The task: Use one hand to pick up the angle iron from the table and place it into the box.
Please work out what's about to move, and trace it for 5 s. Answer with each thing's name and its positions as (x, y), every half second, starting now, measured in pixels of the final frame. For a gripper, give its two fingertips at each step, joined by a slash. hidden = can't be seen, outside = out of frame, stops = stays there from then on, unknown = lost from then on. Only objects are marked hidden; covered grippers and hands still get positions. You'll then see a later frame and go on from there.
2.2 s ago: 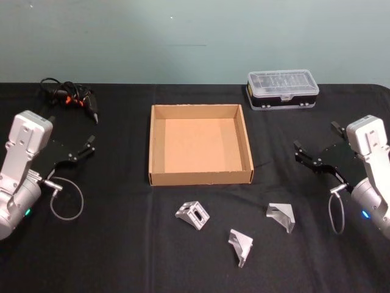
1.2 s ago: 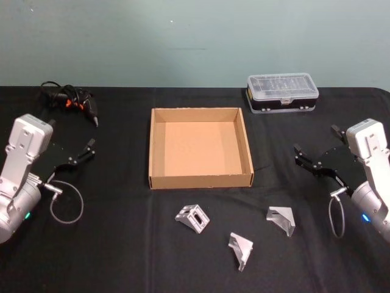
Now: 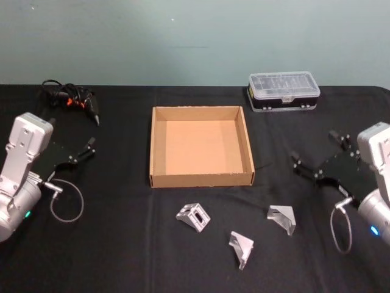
silver angle bracket: (282, 217) (282, 217) (282, 217) (282, 217) (282, 217) (282, 217) (282, 213) (281, 202) (265, 163) (244, 142) (222, 125)
robot's right gripper: (295, 155)/(330, 135) (283, 208)/(314, 183) (276, 222)/(305, 197) (269, 221)/(298, 198) (270, 219)/(297, 199) (277, 213)/(290, 203) (280, 212)/(289, 205) (278, 202)/(287, 195) (262, 163)/(271, 155) (239, 129)/(247, 122) (217, 121)/(224, 114)

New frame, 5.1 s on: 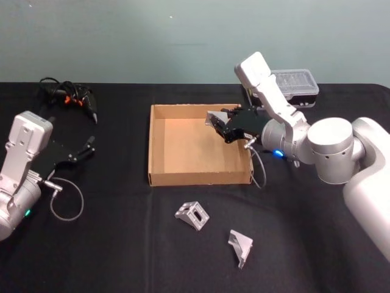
silver angle bracket: (218, 122) (214, 125) (212, 125) (210, 126) (210, 125) (210, 125) (210, 125) (210, 125) (210, 130) (211, 134) (211, 138)
robot's right gripper: (215, 122)/(223, 115) (212, 123)/(220, 116) (209, 123)/(217, 116) (208, 124)/(215, 118) (207, 125)/(214, 118) (207, 125)/(214, 118) (207, 125)/(215, 118) (207, 125)/(215, 118) (201, 130)/(220, 113) (199, 132)/(223, 111) (200, 128)/(225, 105)

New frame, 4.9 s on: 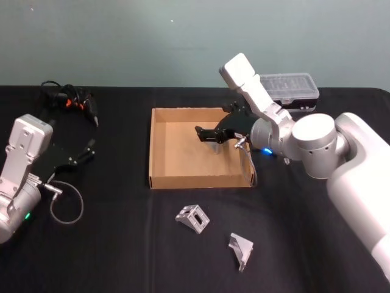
robot's right gripper: (199, 128)/(223, 105) (208, 135)/(234, 110) (218, 150)/(245, 123) (223, 179)/(249, 149) (226, 210)/(250, 176) (231, 236)/(253, 200) (233, 252)/(254, 216) (234, 258)/(255, 222) (234, 264)/(255, 229) (232, 265)/(253, 231) (233, 263)/(252, 233)

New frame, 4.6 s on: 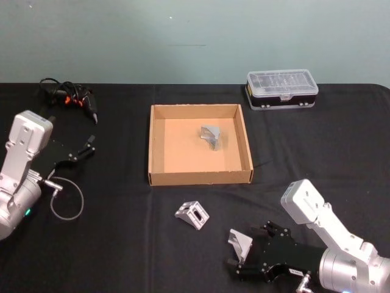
silver angle bracket: (241, 247) (241, 247) (240, 243) (239, 241) (226, 197) (213, 155) (206, 141) (201, 137) (198, 139) (196, 145) (197, 152)
robot's right gripper: (232, 265)/(253, 231) (234, 261)/(251, 234) (237, 256)/(248, 238) (235, 252)/(247, 233) (225, 211)/(238, 194) (208, 165)/(220, 150) (198, 148)/(211, 135) (195, 147)/(208, 134) (191, 149)/(203, 137) (189, 150)/(204, 135) (186, 154)/(209, 131)

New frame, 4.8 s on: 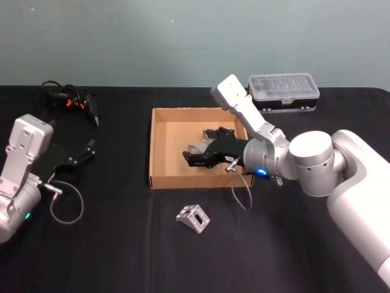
robot's right gripper: (186, 153)/(208, 132) (186, 151)/(210, 128) (191, 155)/(216, 129) (202, 186)/(228, 155) (197, 217)/(224, 186) (184, 224)/(211, 195) (179, 213)/(206, 186) (176, 221)/(202, 195) (174, 223)/(200, 197) (175, 222)/(199, 198) (180, 216)/(194, 203)

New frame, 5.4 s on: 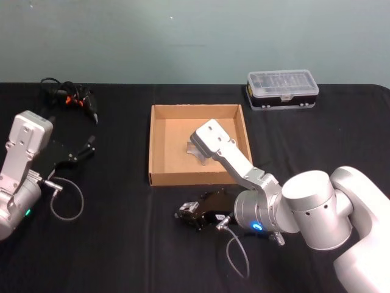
silver slotted angle bracket: (193, 216) (205, 192) (217, 168) (226, 149) (225, 155) (224, 161) stops
robot's right gripper: (181, 215)/(193, 203) (177, 188)/(189, 176) (204, 145)/(217, 136) (216, 144)/(229, 136) (217, 145)/(230, 138) (214, 147)/(232, 137) (209, 150)/(238, 134) (213, 139)/(244, 122) (231, 142)/(265, 123) (233, 145)/(268, 127) (233, 145)/(268, 127)

